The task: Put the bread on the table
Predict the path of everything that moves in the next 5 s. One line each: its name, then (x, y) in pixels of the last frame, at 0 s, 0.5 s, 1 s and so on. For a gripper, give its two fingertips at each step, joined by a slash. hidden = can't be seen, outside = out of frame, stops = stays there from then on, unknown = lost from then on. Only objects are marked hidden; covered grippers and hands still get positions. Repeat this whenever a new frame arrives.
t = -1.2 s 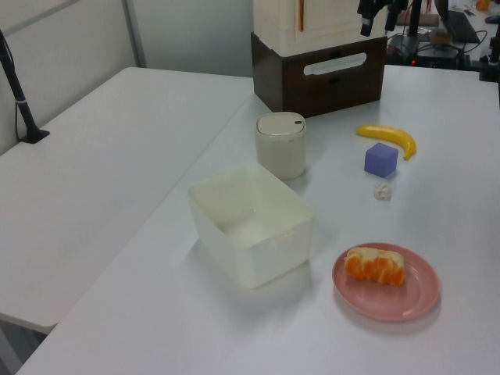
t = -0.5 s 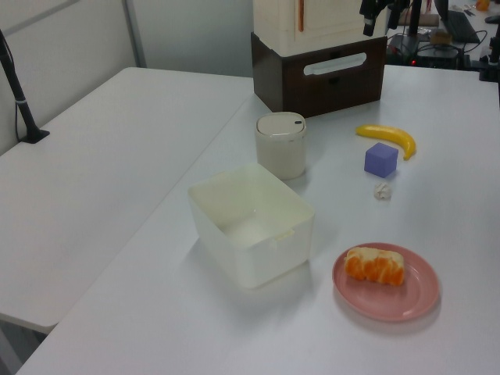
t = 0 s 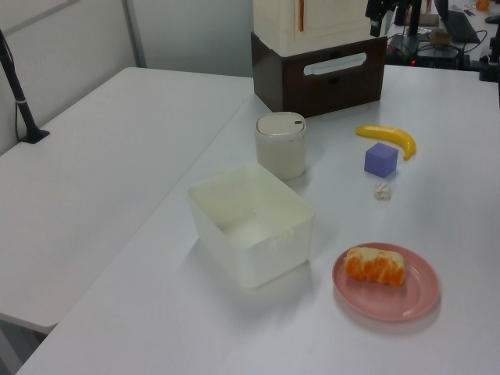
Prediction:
gripper: (399, 24)/(376, 35) (401, 23)/(381, 38) (405, 24)/(389, 40) (401, 30)/(386, 44) (404, 33)/(390, 47) (404, 51)/(394, 68) (376, 121)/(368, 148) (387, 175)/(386, 210) (409, 215)/(414, 255) (396, 231)/(403, 272) (392, 239)/(397, 267)

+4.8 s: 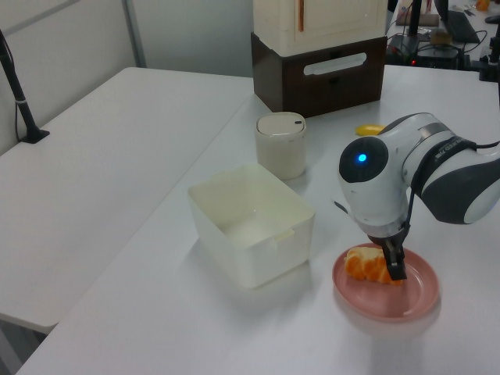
orange and cream bread roll: (374, 266) (368, 252) (358, 235) (346, 181) (350, 172) (355, 195) stops
pink plate: (386, 282) (380, 269) stops
gripper: (394, 236)/(400, 274) (391, 244)/(392, 252) (382, 233)/(382, 237) (366, 172)/(365, 175) (373, 170)/(372, 173) (376, 163)/(372, 180) (375, 97)/(356, 119) (417, 11)/(393, 10) (412, 13)/(387, 13) (401, 24)/(376, 25) (400, 26)/(374, 28)

